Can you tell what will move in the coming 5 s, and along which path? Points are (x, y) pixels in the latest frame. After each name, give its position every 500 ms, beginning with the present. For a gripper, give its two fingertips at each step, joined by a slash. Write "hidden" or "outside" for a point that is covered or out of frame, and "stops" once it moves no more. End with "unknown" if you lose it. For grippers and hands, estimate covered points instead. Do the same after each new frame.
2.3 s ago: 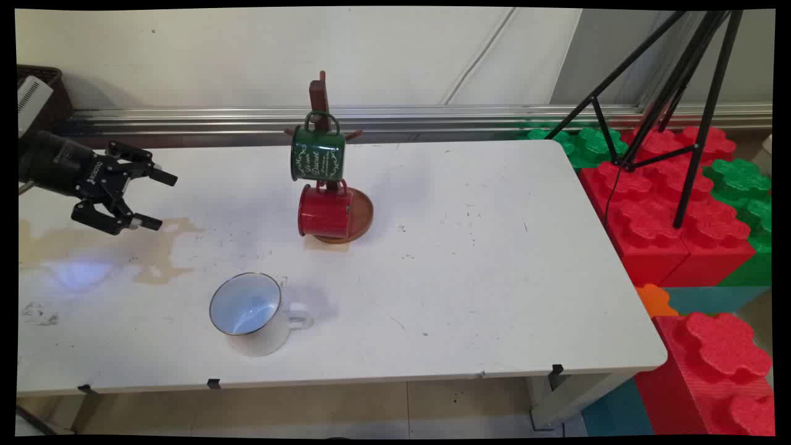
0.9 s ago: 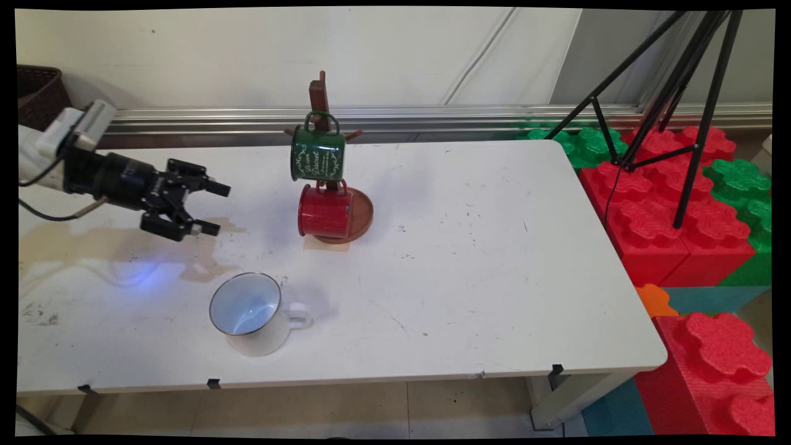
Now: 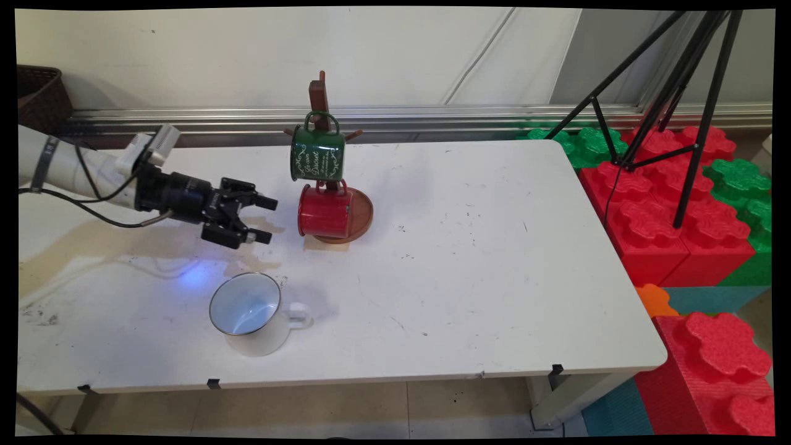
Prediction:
red enamel mug: (325, 211) (325, 211) (325, 211) (325, 211) (325, 211) (325, 211) (324, 210) (322, 215) (316, 225) (299, 222) (278, 216)
black robot gripper: (277, 205)/(271, 239) (294, 208)/(290, 237) (305, 207)/(303, 235) (314, 206)/(313, 234) (321, 214)/(320, 232) (326, 223)/(326, 228) (326, 222)/(326, 227) (323, 229)/(322, 234) (314, 241)/(313, 246) (296, 240)/(294, 245) (274, 233)/(272, 240)

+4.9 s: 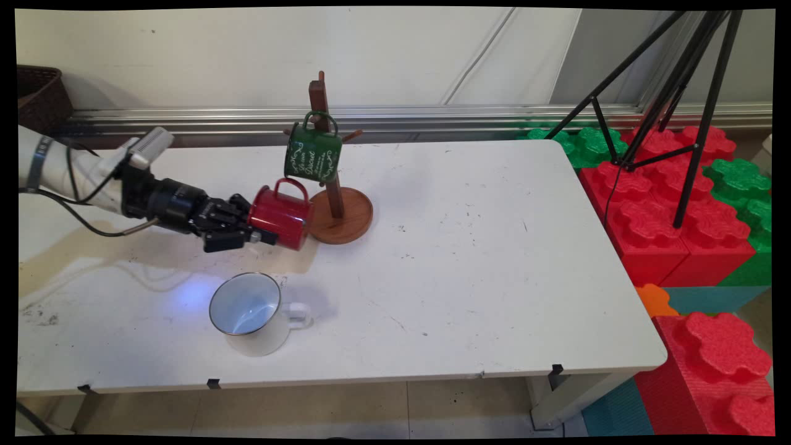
red enamel mug: (282, 216) (253, 213) (225, 210) (201, 211) (181, 216) (168, 222) (165, 228) (167, 230) (169, 232) (169, 235) (167, 243)
black robot gripper: (278, 234)/(276, 240) (250, 232)/(248, 238) (223, 230)/(220, 236) (197, 232)/(195, 238) (175, 237)/(172, 243) (159, 242)/(156, 248) (155, 248)/(153, 254) (158, 250)/(155, 256) (161, 252)/(158, 257) (161, 255)/(158, 260) (160, 248)/(151, 266)

